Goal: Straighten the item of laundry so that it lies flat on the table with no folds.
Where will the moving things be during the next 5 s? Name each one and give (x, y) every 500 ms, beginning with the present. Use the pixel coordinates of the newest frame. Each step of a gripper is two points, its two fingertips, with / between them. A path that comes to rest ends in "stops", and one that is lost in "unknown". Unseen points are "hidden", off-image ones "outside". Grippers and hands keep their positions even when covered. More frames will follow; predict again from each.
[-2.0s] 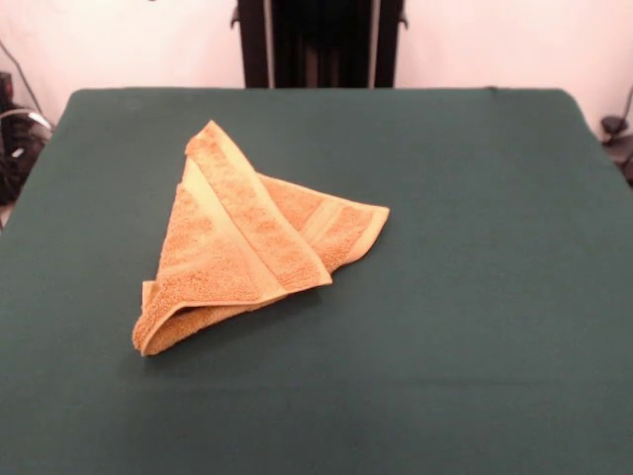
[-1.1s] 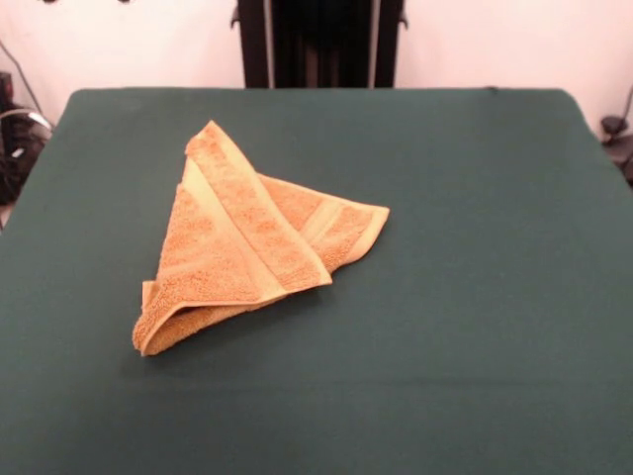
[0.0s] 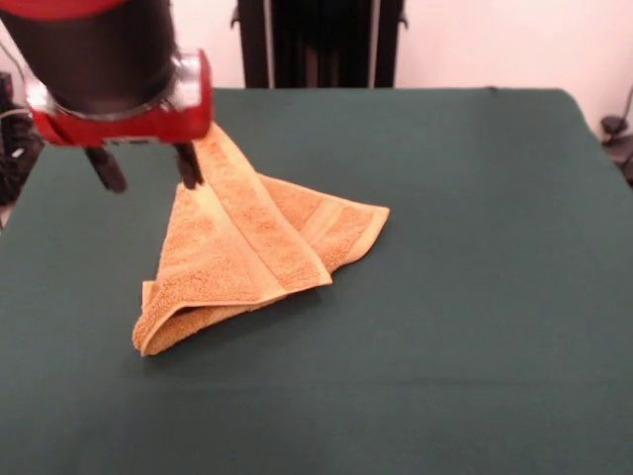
robot gripper: (118, 190)/(194, 187) (190, 202)/(264, 196) (215, 208)/(290, 201) (209, 219)/(286, 212) (223, 244)/(298, 238) (249, 262)/(321, 255) (280, 292)/(350, 283) (311, 326)/(380, 316) (299, 329)/(365, 320) (245, 301)/(315, 296) (207, 271)/(280, 268)

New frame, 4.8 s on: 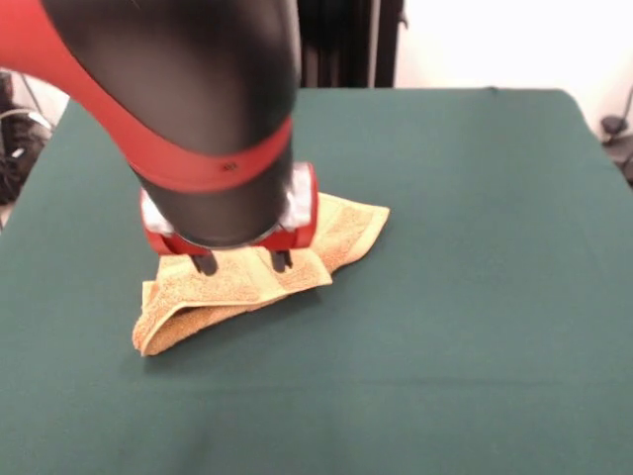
robot gripper: (209, 273)/(282, 270) (202, 267)/(277, 264) (219, 261)/(294, 255) (247, 278)/(320, 267) (252, 302)/(324, 289) (239, 301)/(312, 288) (183, 266)/(258, 255) (85, 233)/(166, 225) (56, 224)/(138, 219) (106, 233)/(187, 225) (149, 250)/(226, 240)

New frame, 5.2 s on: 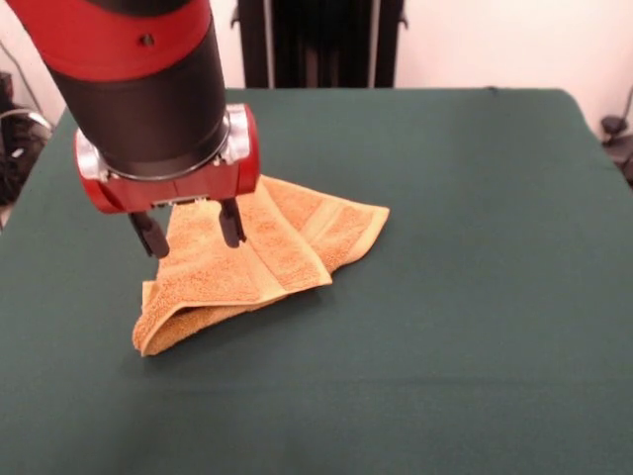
robot gripper: (160, 255)/(235, 245) (153, 283)/(226, 274) (142, 313)/(211, 305) (151, 325)/(217, 319) (157, 329)/(220, 323) (130, 329)/(195, 324) (53, 322)/(120, 317) (40, 328)/(108, 321) (85, 341)/(153, 331) (112, 342)/(179, 331) (113, 331)/(180, 320)

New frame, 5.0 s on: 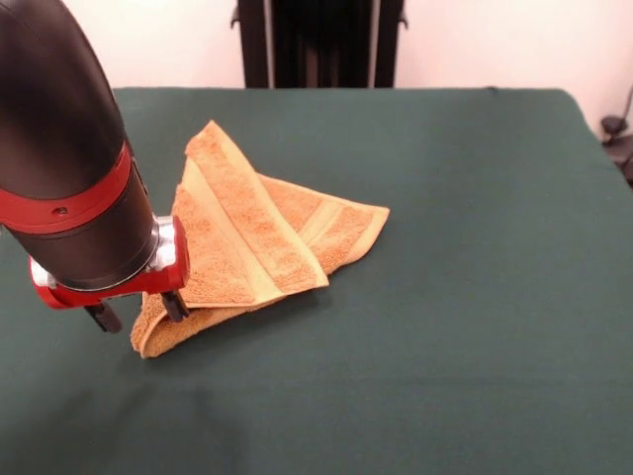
robot gripper: (113, 331)/(180, 320) (118, 325)/(183, 314) (130, 324)/(194, 313) (141, 335)/(203, 322) (135, 340)/(198, 329) (121, 336)/(184, 325) (115, 339)/(178, 329) (114, 346)/(177, 336) (114, 346)/(176, 336) (116, 345)/(171, 336) (131, 341)/(153, 337)

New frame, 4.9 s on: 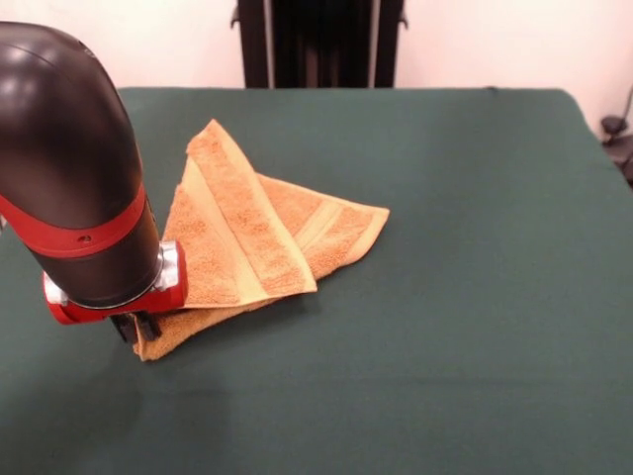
orange towel: (240, 243) (240, 243) (240, 243) (236, 246) (228, 249) (216, 252) (202, 258) (198, 259) (197, 258) (192, 260) (188, 260)
robot gripper: (131, 341)/(153, 337) (131, 341)/(152, 337) (131, 341)/(153, 337) (111, 337)/(133, 333) (77, 329)/(100, 324) (52, 316)/(76, 313) (33, 308)/(59, 304) (32, 302)/(58, 298) (32, 298)/(58, 295) (25, 293)/(51, 290) (24, 287)/(50, 283)

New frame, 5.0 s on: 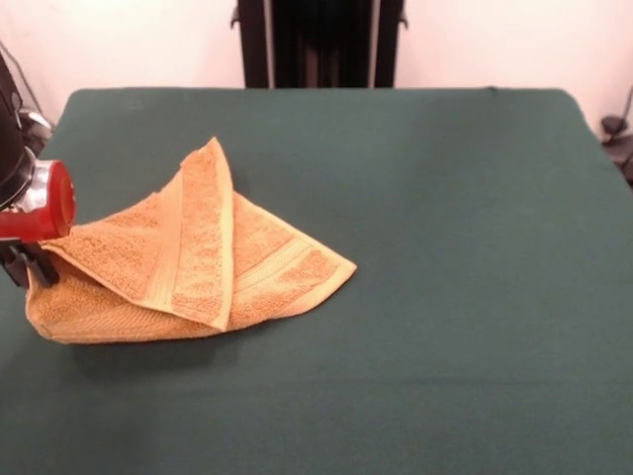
orange towel: (188, 260) (185, 254) (186, 249) (184, 243) (162, 225) (140, 212) (131, 208) (128, 215) (125, 227) (125, 232) (121, 238)
robot gripper: (24, 287)/(50, 283) (39, 253)/(65, 249) (59, 218)/(85, 214) (66, 197)/(92, 193) (53, 144)/(80, 140) (41, 109)/(69, 105) (36, 99)/(64, 95) (35, 110)/(64, 106) (31, 131)/(59, 127) (30, 140)/(58, 136) (20, 148)/(49, 144)

